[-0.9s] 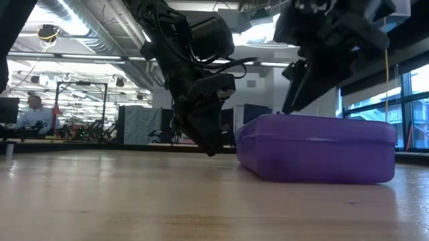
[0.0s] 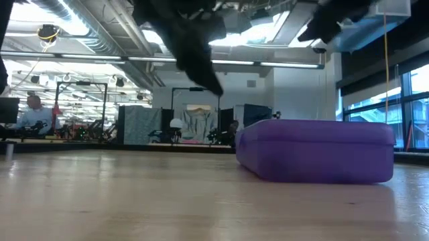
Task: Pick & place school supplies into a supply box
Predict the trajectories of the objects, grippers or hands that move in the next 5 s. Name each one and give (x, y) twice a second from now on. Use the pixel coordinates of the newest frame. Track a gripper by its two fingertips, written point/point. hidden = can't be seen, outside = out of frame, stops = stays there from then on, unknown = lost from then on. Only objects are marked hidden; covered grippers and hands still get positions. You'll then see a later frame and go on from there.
robot's left gripper: (220, 97)/(220, 94) (180, 89)/(181, 84) (143, 84)/(145, 78) (130, 91)/(132, 85) (121, 77)/(122, 70) stops
robot's right gripper: (305, 30)/(298, 41) (341, 50)/(334, 59) (353, 50)/(344, 61) (365, 42)/(352, 54) (365, 34)/(353, 48) (358, 54)/(347, 66) stops

